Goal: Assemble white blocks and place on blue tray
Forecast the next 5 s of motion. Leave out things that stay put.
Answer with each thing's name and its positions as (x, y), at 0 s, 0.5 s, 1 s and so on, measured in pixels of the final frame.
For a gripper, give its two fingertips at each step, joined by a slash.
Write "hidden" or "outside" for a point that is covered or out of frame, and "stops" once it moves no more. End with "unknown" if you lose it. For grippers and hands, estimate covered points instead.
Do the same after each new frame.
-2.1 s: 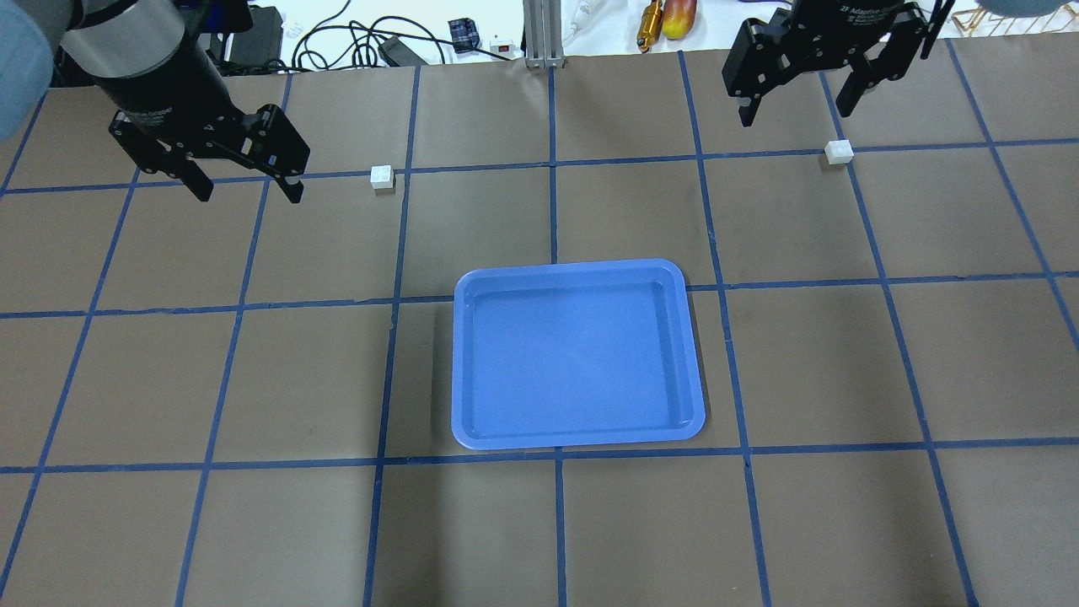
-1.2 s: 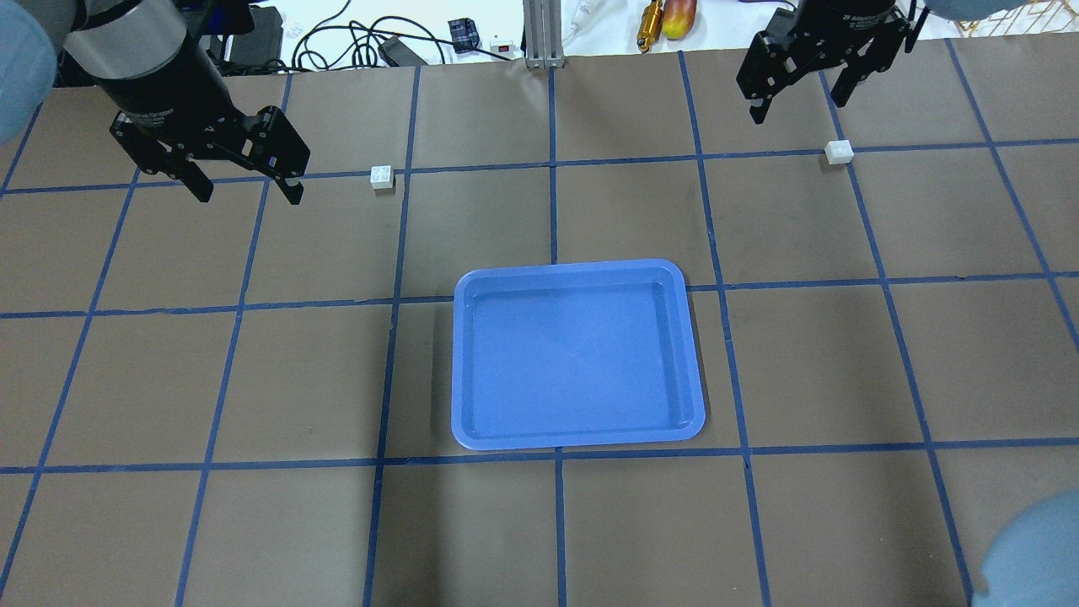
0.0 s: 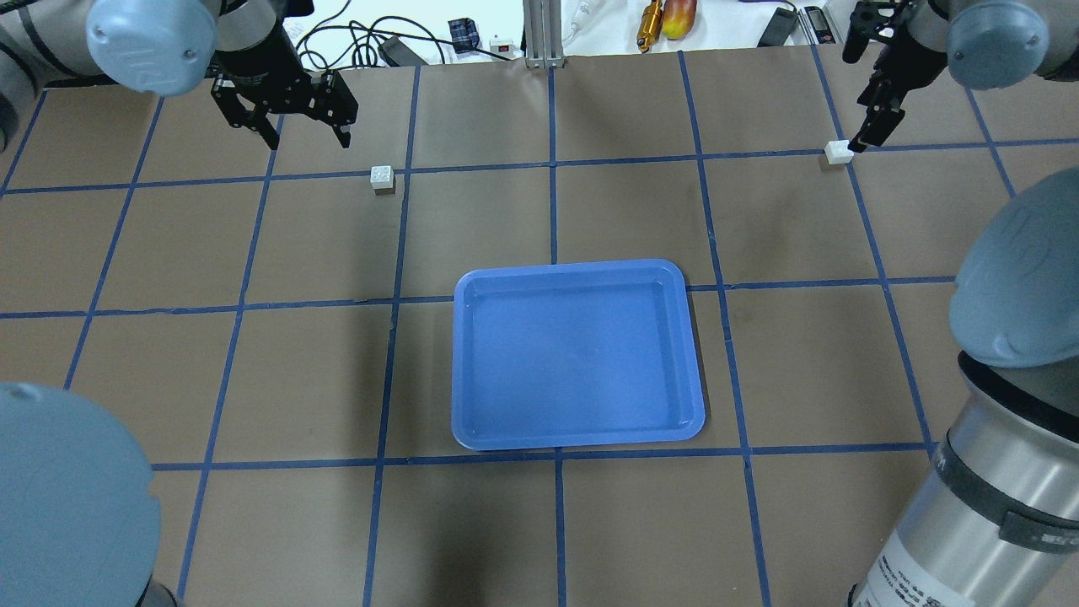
small white block: (383, 177) (383, 177) (383, 177) (383, 177) (382, 176) (383, 171) (426, 196) (485, 253) (530, 311) (549, 333) (554, 346)
small white block: (838, 152) (838, 152) (838, 152) (836, 147) (821, 136) (768, 160) (729, 237) (724, 286) (720, 303) (713, 303) (709, 302)
robot's left gripper: (280, 146)/(345, 144) (315, 157)/(372, 153) (343, 177)/(395, 170) (353, 187)/(402, 178) (362, 184)/(398, 178) (376, 178)/(395, 174) (416, 201)/(437, 198) (478, 261)/(501, 258) (523, 319)/(547, 316) (543, 342)/(566, 340) (544, 354)/(568, 351)
robot's right gripper: (853, 149)/(861, 106) (862, 163)/(855, 118) (842, 169)/(836, 126) (832, 159)/(829, 139) (815, 143)/(813, 125) (761, 177)/(757, 158) (723, 257)/(718, 236) (719, 301)/(715, 278) (714, 318)/(711, 294) (706, 317)/(704, 294) (705, 317)/(702, 294)

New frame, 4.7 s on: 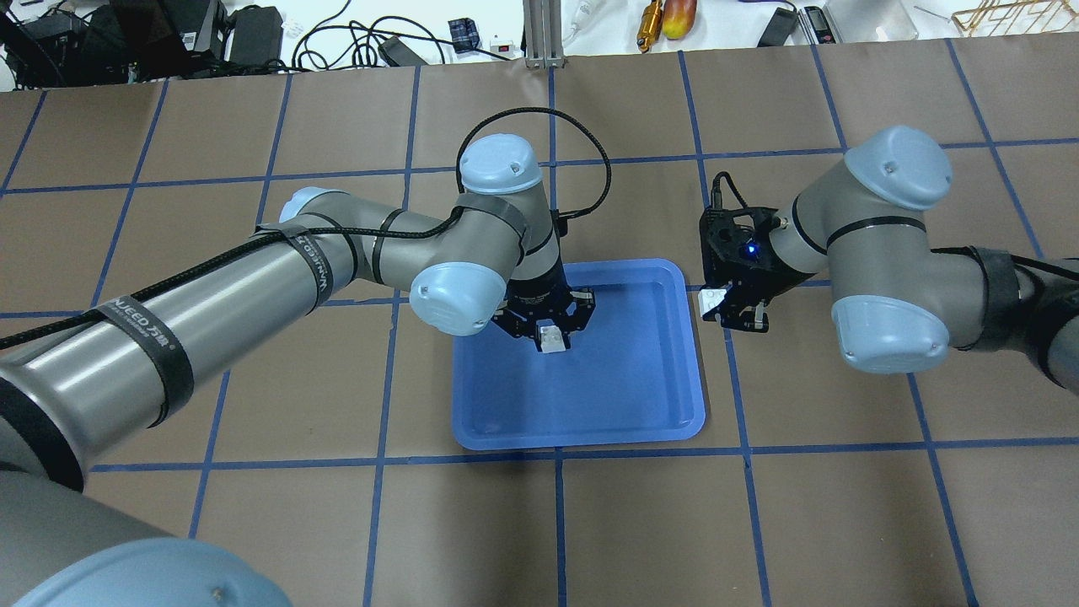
small white block: (711, 303) (708, 302) (677, 303) (643, 303) (613, 313) (585, 323) (583, 337) (580, 343) stops
robot's left gripper: (543, 347)/(566, 345) (544, 356)/(569, 353) (535, 351)/(581, 345) (482, 318)/(541, 306) (457, 309)/(510, 295) (494, 322)/(501, 320) (497, 333)/(497, 333) (503, 348)/(504, 348) (513, 353)/(514, 352) (523, 352)/(523, 352) (527, 349)/(527, 349)
robot's right gripper: (706, 317)/(704, 294) (702, 317)/(700, 293) (684, 315)/(682, 292) (635, 316)/(635, 293) (600, 323)/(601, 300) (577, 335)/(579, 313) (577, 351)/(579, 329) (576, 355)/(578, 333) (569, 361)/(571, 339) (568, 367)/(571, 335) (577, 341)/(585, 283)

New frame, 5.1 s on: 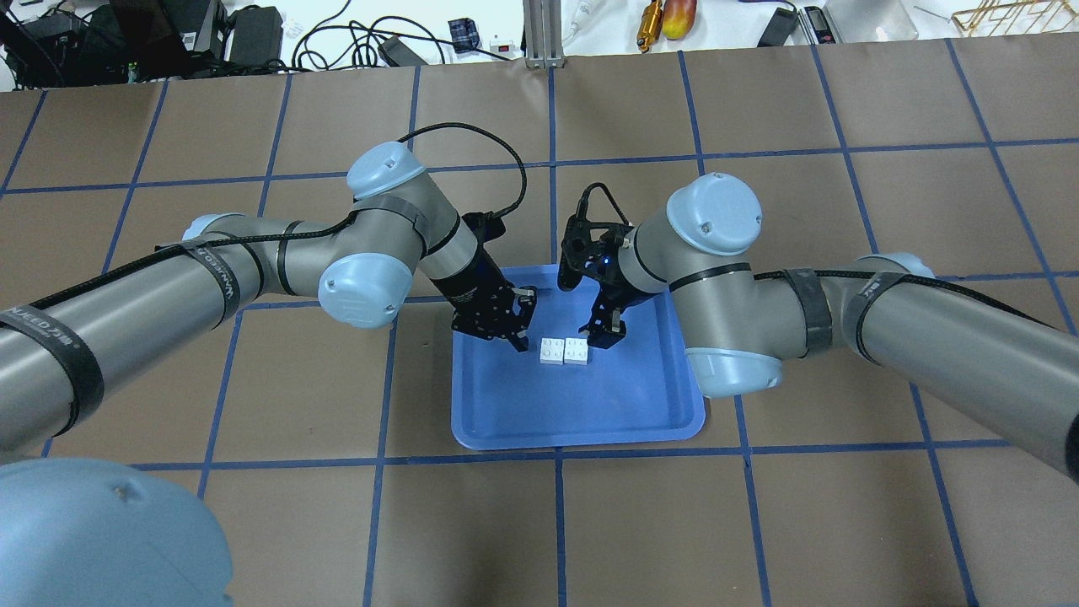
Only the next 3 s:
robot's left gripper: (525, 348)/(525, 347) (486, 329)/(490, 328) (398, 258)/(438, 256) (272, 190)/(346, 195) (210, 192)/(293, 195) (199, 194)/(286, 193) (197, 195)/(284, 194)
robot's right gripper: (583, 330)/(592, 272) (637, 260)/(651, 201) (690, 203)/(723, 145) (724, 169)/(790, 121) (723, 168)/(812, 146) (712, 165)/(805, 154) (710, 166)/(803, 156)

